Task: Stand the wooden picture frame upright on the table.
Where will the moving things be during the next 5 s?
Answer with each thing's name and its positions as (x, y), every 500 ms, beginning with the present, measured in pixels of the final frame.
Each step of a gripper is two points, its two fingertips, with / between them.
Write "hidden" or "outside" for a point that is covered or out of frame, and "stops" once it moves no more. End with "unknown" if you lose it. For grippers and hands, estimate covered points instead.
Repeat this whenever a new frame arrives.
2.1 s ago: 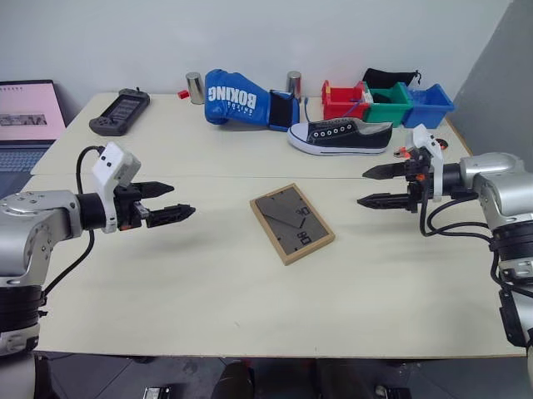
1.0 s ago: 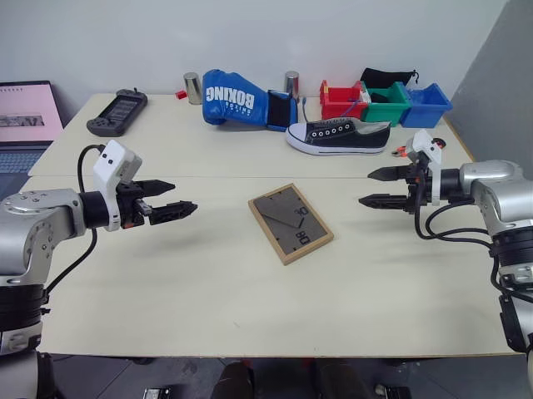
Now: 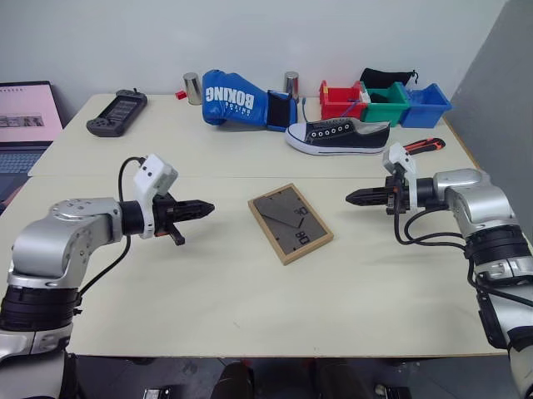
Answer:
wooden picture frame: (291, 224) (291, 224) (291, 224) (286, 227) (281, 229) (281, 229) (281, 229) (281, 230) (280, 231) (280, 234) (282, 241)
left gripper: (215, 208)/(213, 206) (242, 220)/(240, 218) (255, 216)/(253, 215) (257, 211)/(255, 209) (256, 211)/(254, 209) (253, 214)/(252, 212) (251, 223)/(250, 221) (253, 227)/(251, 225) (252, 230)/(250, 229) (252, 235)/(250, 234) (252, 244)/(251, 242)
right gripper: (346, 199)/(346, 197) (333, 206)/(334, 205) (322, 222)/(323, 220) (315, 230)/(316, 228) (311, 234)/(312, 232) (314, 231)/(315, 229) (313, 226)/(314, 224) (313, 230)/(314, 228) (311, 233)/(312, 231) (309, 236)/(310, 235) (311, 243)/(312, 241)

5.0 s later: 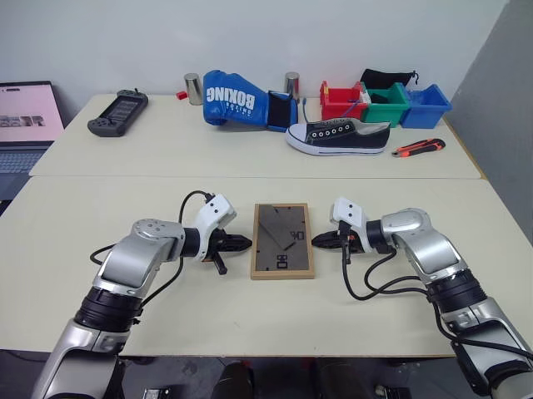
wooden picture frame: (282, 241) (282, 241) (282, 241) (282, 241) (283, 241) (280, 241) (272, 240) (273, 239) (271, 232) (264, 212) (262, 220)
left gripper: (252, 244)/(251, 242) (239, 238)/(236, 235) (242, 232)/(233, 237) (251, 236)/(239, 245) (260, 243)/(248, 252) (268, 246)/(256, 255) (274, 251)/(263, 259) (274, 254)/(266, 260) (272, 251)/(266, 255) (265, 231)/(260, 236) (263, 239)/(258, 244)
right gripper: (311, 243)/(312, 241) (328, 238)/(329, 236) (329, 234)/(329, 231) (326, 235)/(326, 233) (319, 240)/(320, 238) (309, 246)/(309, 244) (300, 249)/(300, 246) (299, 249)/(299, 246) (305, 247)/(305, 242) (334, 234)/(334, 220) (331, 218)/(329, 183)

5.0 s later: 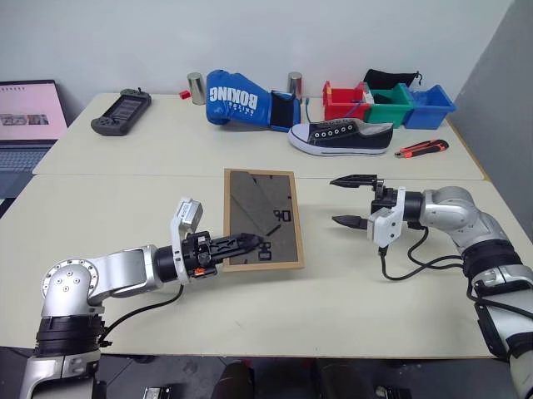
right gripper: (331, 218)/(329, 183) (321, 199)/(323, 167) (334, 174)/(344, 146) (278, 181)/(283, 167) (253, 201)/(263, 183) (248, 208)/(261, 188) (251, 207)/(260, 191) (273, 211)/(279, 190) (313, 218)/(314, 186) (331, 215)/(329, 176) (312, 209)/(309, 179)

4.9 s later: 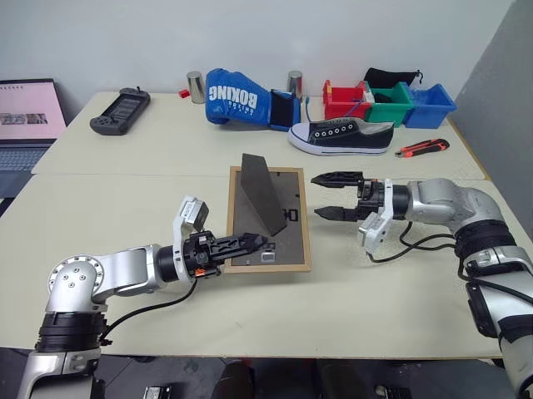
wooden picture frame: (268, 219) (270, 219) (270, 220) (271, 222) (270, 223) (268, 226) (260, 196) (258, 137) (260, 155) (263, 174) (264, 185)
left gripper: (268, 239)/(263, 244) (270, 240)/(265, 245) (270, 240)/(265, 245) (270, 242)/(265, 248) (268, 240)/(262, 247) (255, 227)/(241, 235) (215, 215)/(195, 200) (191, 225)/(171, 207) (194, 230)/(174, 210) (197, 234)/(176, 212) (199, 236)/(178, 213)
right gripper: (314, 211)/(311, 180) (305, 203)/(301, 175) (289, 200)/(282, 178) (285, 196)/(280, 182) (284, 194)/(281, 186) (283, 197)/(280, 189) (277, 197)/(277, 182) (263, 182)/(271, 170) (263, 201)/(271, 186) (263, 219)/(271, 202) (268, 231)/(276, 212)

